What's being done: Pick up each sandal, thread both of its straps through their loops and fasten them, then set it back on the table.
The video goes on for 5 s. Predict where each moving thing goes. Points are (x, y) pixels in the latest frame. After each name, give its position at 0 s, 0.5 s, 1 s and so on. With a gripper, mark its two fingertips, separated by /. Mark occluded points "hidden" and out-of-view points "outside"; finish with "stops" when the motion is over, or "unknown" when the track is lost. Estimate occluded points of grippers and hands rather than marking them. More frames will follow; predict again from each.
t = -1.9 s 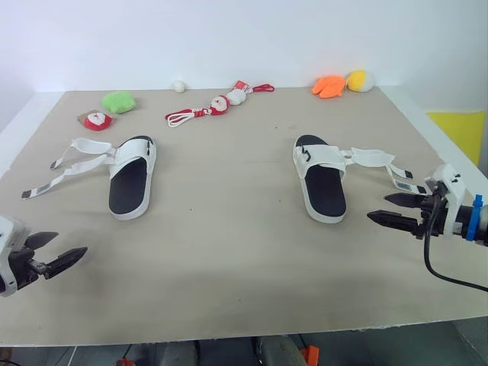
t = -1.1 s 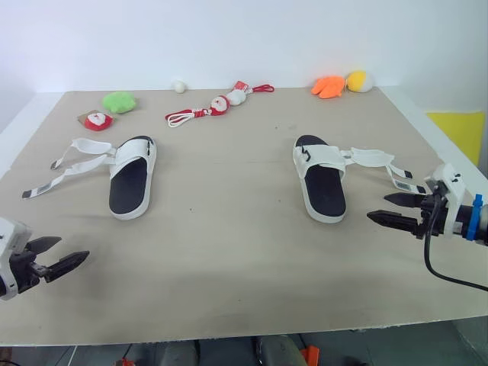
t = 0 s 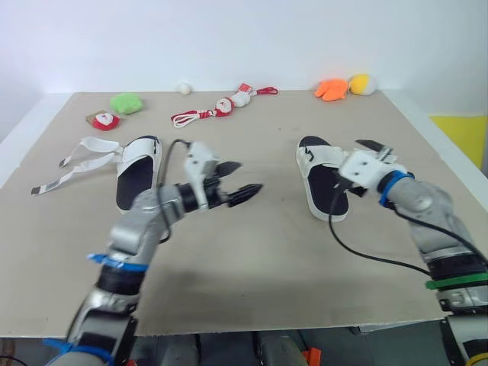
white and black strap sandal: (325, 176) (325, 176) (323, 176) (281, 216) (255, 241) (254, 244) stops
left gripper: (242, 164)/(264, 185) (264, 161)/(286, 183) (239, 157)/(262, 178) (197, 174)/(216, 198) (174, 187)/(190, 213) (182, 201)/(195, 223) (194, 228)/(200, 237) (199, 240)/(202, 244) stops
right gripper: (355, 141)/(340, 162) (335, 138)/(325, 162) (319, 154)/(317, 165) (266, 202)/(271, 209) (232, 228)/(245, 238) (240, 206)/(252, 223) (274, 162)/(269, 179) (277, 152)/(270, 168) (258, 165)/(260, 178) (249, 161)/(253, 168) (224, 195)/(225, 201)

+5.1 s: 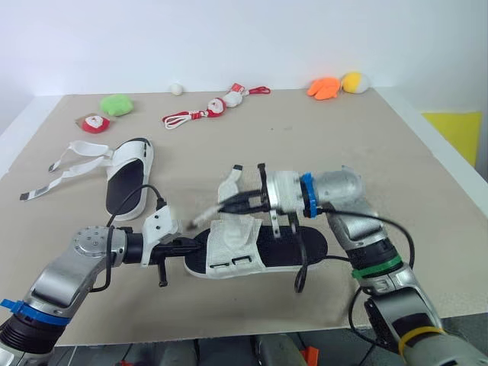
left gripper: (200, 243)/(203, 247) (201, 243)/(204, 247) (204, 246)/(207, 250) (205, 247)/(208, 251) (206, 247)/(209, 251) (207, 248)/(210, 252) (207, 248)/(210, 252) (207, 248)/(210, 252) (208, 248)/(211, 252) stops
right gripper: (218, 204)/(218, 210) (223, 252)/(229, 259) (259, 254)/(277, 304) (259, 284)/(258, 321) (239, 287)/(225, 309) (231, 295)/(223, 304) (232, 288)/(216, 307) (226, 288)/(209, 307) (224, 285)/(219, 289) (229, 263)/(225, 267) (228, 277)/(223, 282)

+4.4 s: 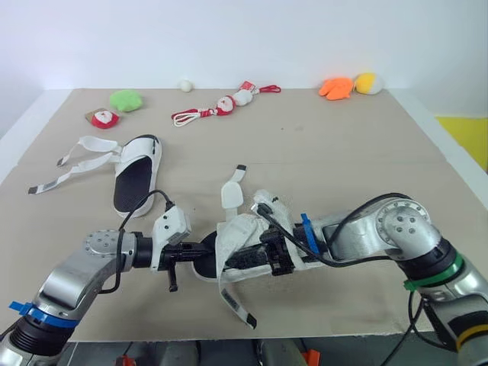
white and black strap sandal: (259, 246) (259, 246) (259, 246) (258, 246) (257, 238) (255, 225) stops
left gripper: (211, 248)/(214, 252) (212, 248)/(215, 252) (212, 248)/(215, 252) (211, 248)/(214, 251) (213, 246)/(216, 249) (216, 242)/(219, 246) (217, 239)/(220, 244) (218, 237)/(221, 242) stops
right gripper: (229, 260)/(225, 264) (228, 274)/(223, 279) (228, 288)/(222, 295) (228, 294)/(222, 300) (222, 258)/(219, 262) (226, 206)/(223, 210) (243, 200)/(240, 203) (240, 206)/(237, 209) (237, 223)/(233, 226) (238, 221)/(234, 224) (238, 219)/(235, 222)

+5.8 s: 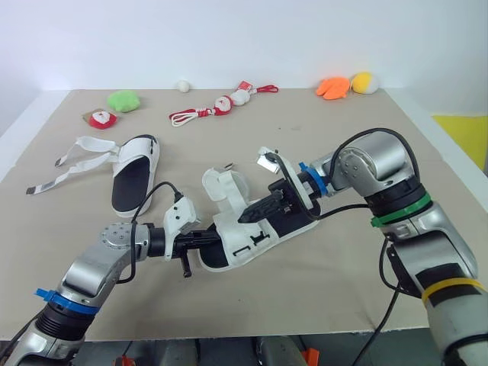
right gripper: (240, 218)/(237, 221) (245, 217)/(242, 220) (246, 220)/(242, 223) (248, 227)/(245, 230) (252, 219)/(248, 229) (247, 214)/(243, 221) (248, 223)/(245, 226) (266, 220)/(263, 225) (273, 228)/(272, 235) (271, 253)/(272, 258) (270, 272)/(274, 278)

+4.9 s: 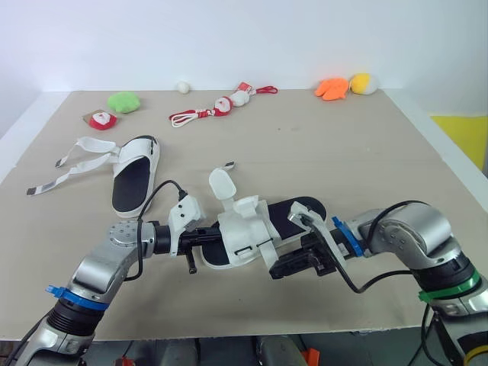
right gripper: (269, 272)/(272, 277) (275, 273)/(282, 281) (281, 273)/(293, 285) (287, 274)/(303, 289) (281, 291)/(291, 299) (280, 309)/(283, 313) (269, 278)/(271, 282) (234, 199)/(240, 203) (233, 188)/(237, 191) (240, 186)/(243, 189) (239, 184)/(243, 187)

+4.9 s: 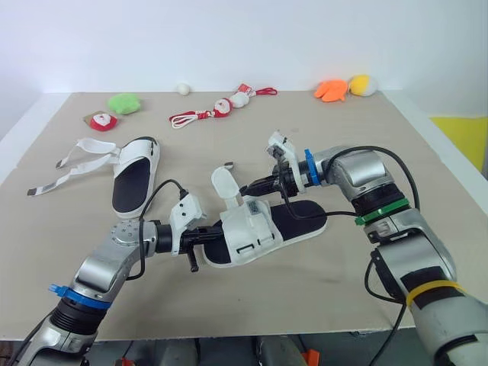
right gripper: (241, 190)/(244, 193) (233, 159)/(240, 162) (205, 167)/(220, 178) (205, 169)/(216, 176) (205, 175)/(212, 179) (208, 202)/(213, 208) (210, 228)/(214, 236) (212, 217)/(230, 239) (238, 213)/(255, 253) (258, 254)/(264, 286) (243, 231)/(243, 247)

